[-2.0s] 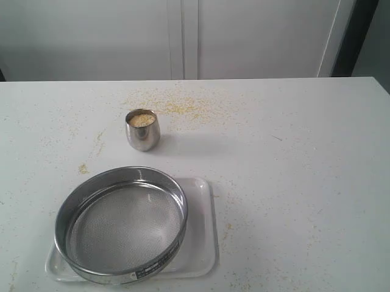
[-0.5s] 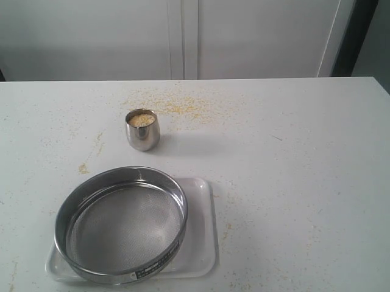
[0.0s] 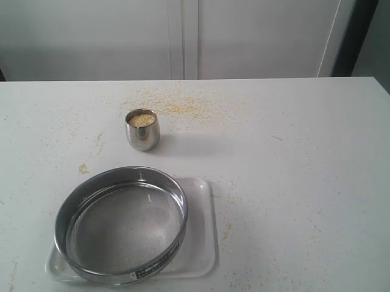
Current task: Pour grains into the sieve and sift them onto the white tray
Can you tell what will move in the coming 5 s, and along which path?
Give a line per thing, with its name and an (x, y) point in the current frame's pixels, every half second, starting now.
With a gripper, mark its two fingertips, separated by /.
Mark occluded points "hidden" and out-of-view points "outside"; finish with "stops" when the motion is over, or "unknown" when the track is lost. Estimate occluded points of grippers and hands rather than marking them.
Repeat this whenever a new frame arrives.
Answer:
robot's left gripper: outside (10, 41)/(13, 41) (37, 44)/(82, 51) (107, 64)/(146, 73) (135, 91)/(166, 100) (140, 99)/(170, 109) (135, 112)/(166, 121) (136, 110)/(166, 119) (134, 115)/(165, 124) (137, 116)/(168, 126) (138, 119)/(169, 129)

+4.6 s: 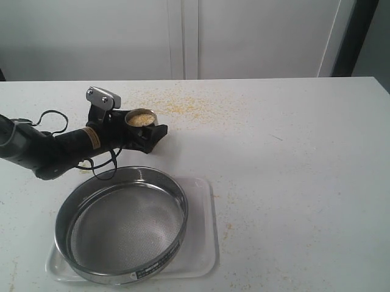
small steel cup: (143, 130) (143, 130) (142, 129) (140, 127) (137, 116) (124, 94) (97, 107) (82, 140) (76, 157) (77, 167) (83, 171)
yellow and white grains: (142, 123) (142, 123) (141, 123) (139, 121) (136, 110) (123, 88) (95, 99) (80, 132) (75, 149) (78, 162) (87, 166)
robot's left gripper: (138, 116)/(169, 126) (138, 120)/(169, 129) (141, 121)/(166, 129) (141, 121)/(166, 130) (139, 109)/(165, 120) (128, 83)/(157, 94) (103, 95)/(137, 109) (89, 130)/(123, 150) (76, 144)/(109, 171) (77, 153)/(110, 186) (82, 159)/(115, 192)

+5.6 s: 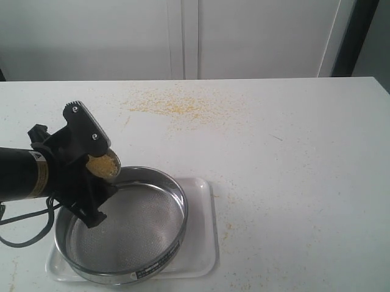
yellow and white grains: (100, 167) (104, 170) (106, 173) (109, 177) (117, 187) (125, 197) (129, 204) (134, 210) (134, 213) stops
robot's left gripper: (90, 156)/(121, 191) (93, 158)/(121, 194) (95, 154)/(118, 194) (98, 150)/(116, 194) (95, 146)/(109, 192) (95, 146)/(108, 192) (98, 145)/(108, 192) (100, 145)/(107, 193) (101, 145)/(105, 193) stops

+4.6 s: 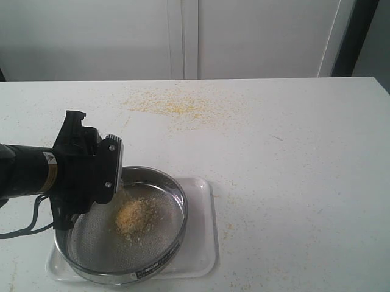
small steel cup: (88, 167) (88, 167) (91, 168) (90, 167) (89, 165) (89, 164) (89, 163) (89, 161) (89, 158) (90, 156) (89, 152)
yellow and white grains: (133, 215) (133, 216) (133, 218) (133, 220) (131, 221) (130, 221) (129, 222) stops
robot's left gripper: (104, 145)/(104, 194) (105, 145)/(104, 194) (112, 147)/(109, 197) (111, 146)/(105, 195) (111, 145)/(102, 194) (113, 146)/(100, 193) (113, 145)/(98, 192) (112, 141)/(96, 187) (116, 140)/(98, 186) (113, 135)/(94, 180) (123, 133)/(97, 176)

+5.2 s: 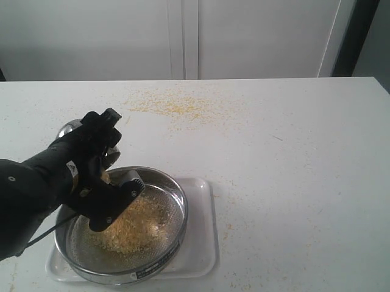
small steel cup: (88, 149) (89, 145) (100, 151) (106, 155) (105, 155) (106, 146) (112, 123) (138, 111) (133, 73) (141, 70) (173, 91)
robot's left gripper: (114, 126)/(86, 168) (118, 122)/(86, 161) (121, 123)/(85, 160) (129, 131)/(96, 170) (123, 126)/(110, 175) (97, 125)/(116, 173) (90, 97)/(129, 136) (147, 91)/(174, 137) (136, 53)/(174, 84) (142, 60)/(177, 76) (176, 81)/(206, 94)

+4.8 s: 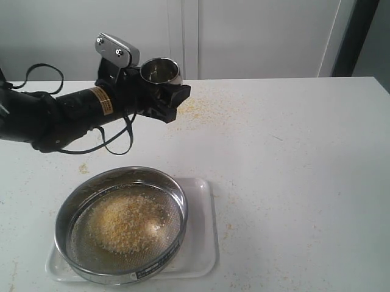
small steel cup: (162, 83) (189, 102) (216, 121) (243, 141) stops
robot's left gripper: (162, 73)/(193, 87) (213, 95)/(241, 110) (244, 119)/(274, 136) (243, 132)/(272, 145) (241, 133)/(277, 149) (231, 112)/(272, 124) (251, 79)/(253, 80) (233, 40)/(235, 41) (144, 31)/(146, 32) (90, 72)/(92, 73) (16, 104)/(19, 105)

